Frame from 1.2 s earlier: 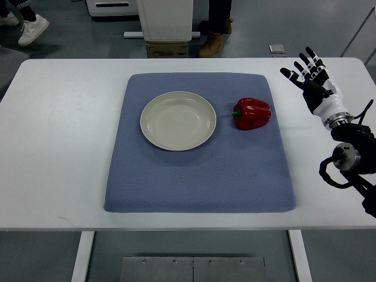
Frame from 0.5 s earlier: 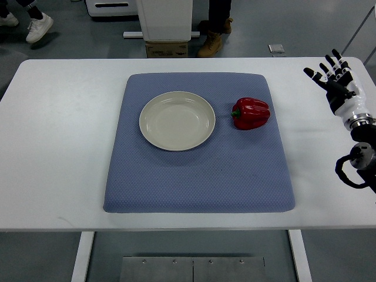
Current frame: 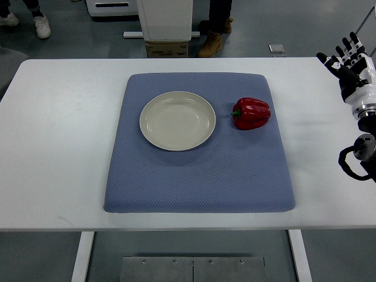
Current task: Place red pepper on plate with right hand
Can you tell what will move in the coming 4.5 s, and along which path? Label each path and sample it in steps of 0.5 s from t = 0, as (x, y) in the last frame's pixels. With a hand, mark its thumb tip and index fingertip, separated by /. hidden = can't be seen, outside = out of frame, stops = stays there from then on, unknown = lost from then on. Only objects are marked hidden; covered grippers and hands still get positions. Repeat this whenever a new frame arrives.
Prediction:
red bell pepper: (251, 113) (251, 113) (251, 113) (251, 113) (251, 115) (251, 116) (248, 109) (225, 99) (196, 105) (190, 116)
right robot hand: (318, 55)/(337, 48) (310, 67)/(327, 64) (284, 83)/(295, 63) (260, 116)/(243, 65) (258, 122)/(240, 81) (256, 127)/(236, 96) (250, 122)/(232, 97) (226, 113)/(209, 86) (197, 119)/(180, 92) (189, 130)/(175, 103)

